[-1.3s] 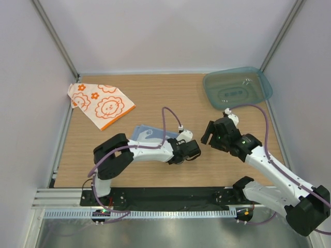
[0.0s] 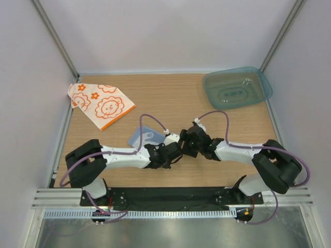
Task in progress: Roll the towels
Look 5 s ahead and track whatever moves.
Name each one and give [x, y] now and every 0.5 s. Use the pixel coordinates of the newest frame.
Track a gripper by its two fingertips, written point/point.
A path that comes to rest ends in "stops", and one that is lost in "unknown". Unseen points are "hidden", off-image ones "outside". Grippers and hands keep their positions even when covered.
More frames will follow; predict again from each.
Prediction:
robot's left gripper: [165, 161]/[167, 162] [167, 160]/[168, 160] [164, 162]/[166, 162] [172, 156]/[182, 160] [176, 159]/[181, 161] [172, 161]/[172, 161] [171, 157]/[171, 157] [170, 151]/[170, 151] [168, 153]/[168, 153] [167, 154]/[167, 154] [158, 152]/[168, 147]
robot's right gripper: [172, 148]/[183, 152] [173, 149]/[175, 150] [183, 146]/[188, 147] [188, 139]/[196, 142] [200, 135]/[209, 139] [191, 140]/[199, 144] [183, 139]/[190, 142] [175, 145]/[178, 146] [171, 143]/[173, 144] [169, 144]/[170, 145] [167, 143]/[169, 144]

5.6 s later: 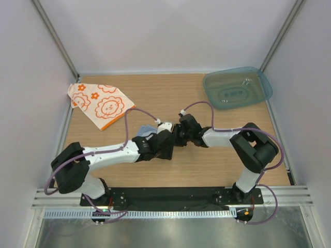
blue towel: [155, 141] [155, 141] [155, 141] [155, 141] [154, 140] [155, 139] [158, 142] [161, 144] [162, 146] stops
robot's left gripper: [162, 152]/[171, 154] [165, 151]/[173, 153] [167, 151]/[175, 153] [161, 152]/[169, 154] [162, 152]/[165, 152] [165, 152]/[165, 152] [168, 154]/[168, 154] [173, 157]/[174, 157] [175, 158]/[175, 158] [173, 158]/[175, 158] [169, 155]/[178, 159]
robot's right gripper: [167, 143]/[169, 144] [167, 143]/[169, 144] [167, 143]/[169, 144] [167, 143]/[169, 144] [167, 143]/[170, 144] [170, 141]/[175, 143] [180, 132]/[188, 135] [185, 144]/[194, 147] [176, 149]/[184, 152] [177, 149]/[179, 150] [178, 148]/[181, 148]

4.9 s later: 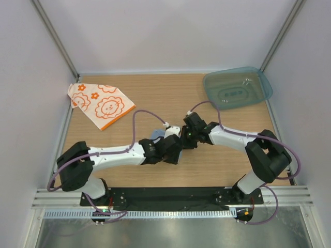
blue towel: [164, 146] [165, 146] [165, 147] [165, 147] [165, 147] [165, 145] [162, 144] [159, 142] [158, 141] [157, 142] [163, 143]
robot's left gripper: [169, 156]/[178, 158] [174, 156]/[182, 160] [175, 157]/[182, 161] [172, 158]/[176, 161] [174, 161]/[175, 162] [171, 159]/[173, 160] [170, 154]/[171, 154] [168, 151]/[169, 151] [168, 150]/[168, 150] [167, 151]/[168, 150] [163, 148]/[169, 147]
robot's right gripper: [178, 147]/[181, 148] [179, 149]/[182, 150] [177, 150]/[179, 151] [177, 149]/[179, 150] [176, 145]/[184, 148] [190, 127]/[200, 132] [185, 134]/[194, 139] [172, 143]/[179, 146] [168, 143]/[174, 146] [167, 144]/[168, 145] [173, 146]/[175, 146]

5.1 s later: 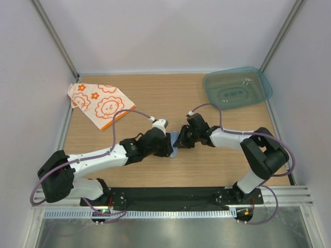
robot's left gripper: [166, 149]/[173, 150] [174, 153]/[181, 158] [172, 153]/[180, 158] [173, 155]/[175, 156] [172, 155]/[174, 156] [168, 156]/[170, 156] [169, 152]/[170, 153] [171, 152]/[173, 152] [171, 150]/[172, 150] [169, 150]/[172, 149] [167, 144]/[176, 144]
robot's right gripper: [174, 146]/[176, 146] [176, 147]/[178, 147] [176, 147]/[178, 148] [175, 148]/[176, 148] [169, 142]/[180, 145] [184, 125]/[196, 131] [182, 134]/[192, 139] [172, 140]/[181, 144] [173, 140]/[180, 144] [171, 142]/[174, 143] [171, 143]/[174, 144]

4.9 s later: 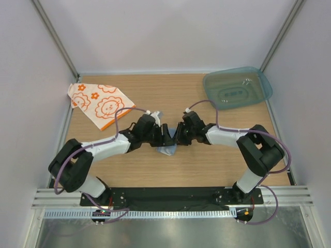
blue towel: [167, 142] hidden [171, 145] [170, 144] [168, 142] [164, 140] [161, 138] [159, 138] [165, 121] [198, 87] [220, 78]
robot's left gripper: [167, 144]/[174, 144] [167, 148]/[176, 152] [169, 147]/[177, 150] [173, 150]/[175, 151] [169, 148]/[170, 148] [161, 145]/[162, 145] [158, 144]/[159, 144] [157, 144]/[158, 143] [155, 144]/[157, 141] [147, 136]/[152, 133] [136, 138]/[142, 136]
robot's right gripper: [171, 142]/[174, 143] [172, 145]/[175, 145] [174, 146]/[177, 147] [173, 146]/[177, 147] [169, 138]/[182, 142] [170, 136]/[181, 140] [165, 139]/[173, 142] [158, 139]/[163, 141] [158, 134]/[159, 134] [198, 81]/[200, 82] [221, 78]/[223, 79]

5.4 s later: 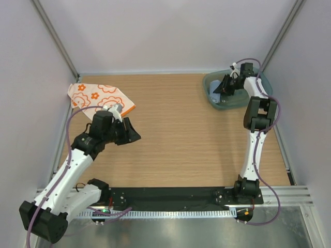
blue towel: [215, 91] [212, 98] [212, 99] [211, 99] [212, 97] [212, 98] [212, 98] hidden [212, 98] stops
translucent teal plastic bin: [237, 88] [231, 91] stops
robot's left gripper: [133, 138]/[140, 137] [134, 139]/[141, 138] [134, 140]/[141, 138] [134, 139]/[141, 138] [134, 139]/[141, 138] [134, 139]/[141, 138] [127, 134]/[134, 131] [96, 132]/[104, 123] [94, 139]/[100, 129] [97, 135]/[102, 126] [103, 125]/[103, 125]
robot's right gripper: [213, 93]/[215, 94] [212, 101]/[213, 102] [211, 102]/[213, 103] [207, 102]/[215, 104] [210, 98]/[224, 100] [211, 91]/[225, 93] [193, 85]/[210, 86] [176, 123]/[191, 124] [176, 125]/[191, 125] stops

